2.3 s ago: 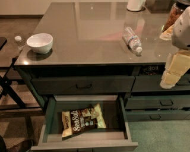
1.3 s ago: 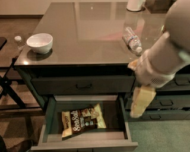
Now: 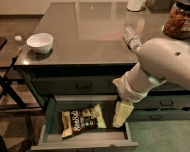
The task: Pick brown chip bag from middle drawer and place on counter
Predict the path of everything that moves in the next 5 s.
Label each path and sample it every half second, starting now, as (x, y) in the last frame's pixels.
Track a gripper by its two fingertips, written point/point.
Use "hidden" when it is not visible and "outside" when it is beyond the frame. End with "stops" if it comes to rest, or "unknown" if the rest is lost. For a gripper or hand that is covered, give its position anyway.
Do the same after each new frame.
robot gripper with yellow fingers: (116, 126)/(113, 82) (109, 126)/(107, 85) (102, 126)/(100, 89) (95, 127)/(94, 93) (87, 127)/(90, 97) (86, 130)/(89, 101) (85, 132)/(90, 105) (85, 133)/(89, 107) (81, 130)/(86, 106) (79, 128)/(85, 105) (78, 127)/(85, 103)

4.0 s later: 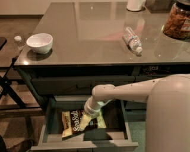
robot gripper with yellow fingers: (81, 130)/(86, 106) (79, 128)/(85, 105) (78, 127)/(85, 103) (77, 126)/(84, 103) (77, 126)/(84, 103) (81, 131)/(87, 108) (83, 136)/(89, 112) (83, 136)/(89, 113) (84, 134)/(89, 115) (84, 132)/(88, 117) (84, 129)/(87, 119)

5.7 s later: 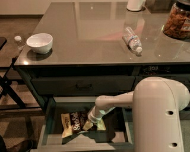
brown chip bag: (83, 122) (83, 121) (85, 121) (88, 121) (90, 119) (92, 118) (95, 113) (96, 111) (97, 106) (100, 101) (103, 99)
robot gripper with yellow fingers: (84, 129)/(87, 121) (84, 125)/(86, 118) (84, 123)/(87, 116) (87, 123)/(89, 117) (89, 122)/(91, 116) (91, 121)/(93, 115) (93, 117)/(95, 111) (93, 114)/(95, 108) (95, 110)/(97, 103) (97, 104)/(99, 97) (100, 102)/(102, 95)

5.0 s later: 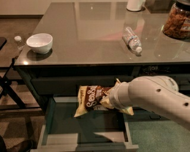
brown chip bag: (103, 99) (104, 94) (105, 89) (106, 81) (107, 67) (104, 64) (95, 54) (88, 48) (90, 47) (90, 45) (87, 43)
robot gripper with yellow fingers: (100, 102)/(102, 95) (101, 97)/(103, 91) (102, 93)/(104, 86) (102, 85)/(105, 78) (104, 71)/(107, 64) (100, 67)/(103, 60) (92, 55)/(95, 49) (85, 48)/(88, 43) (87, 47)/(91, 42) (88, 45)/(91, 40) (85, 42)/(88, 37)

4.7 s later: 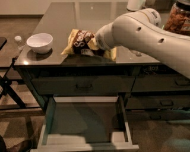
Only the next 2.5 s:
brown chip bag: (90, 44) (85, 42) (83, 42) (83, 43) stops
robot gripper with yellow fingers: (88, 44)/(91, 39) (83, 42)/(86, 36) (81, 42)/(84, 37) (80, 43)/(85, 37) (79, 44)/(88, 35) (78, 45)/(90, 34)

